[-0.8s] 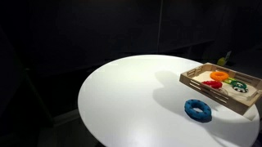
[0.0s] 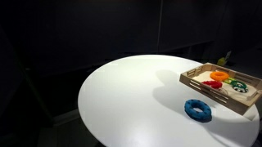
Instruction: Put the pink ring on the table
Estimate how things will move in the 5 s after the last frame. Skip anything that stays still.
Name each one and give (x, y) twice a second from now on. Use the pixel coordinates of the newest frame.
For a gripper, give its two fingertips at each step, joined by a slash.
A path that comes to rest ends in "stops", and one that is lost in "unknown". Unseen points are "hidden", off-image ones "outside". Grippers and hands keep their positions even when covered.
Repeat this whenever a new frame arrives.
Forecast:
gripper: outside outside outside/(246, 38) (250, 54)/(229, 55) (244, 66)/(223, 67) (244, 66)/(223, 67) (244, 68)/(222, 69) (239, 73)/(219, 74) (233, 78)/(214, 79) (227, 83)/(212, 83) (222, 86)/(215, 86)

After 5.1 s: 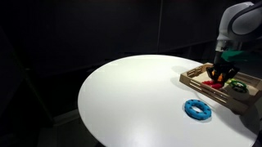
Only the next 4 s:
pinkish-red ring: (212, 85) (207, 80) (202, 84) (196, 89) (191, 94) (191, 97) (190, 100) stops
gripper: (221, 86)/(215, 86) (216, 81)/(210, 81) (210, 78)/(203, 77) (203, 83)/(196, 83) (200, 94)/(194, 95) (203, 98)/(193, 99) (207, 90)/(190, 92) (216, 78)/(198, 81) (228, 62)/(210, 67)

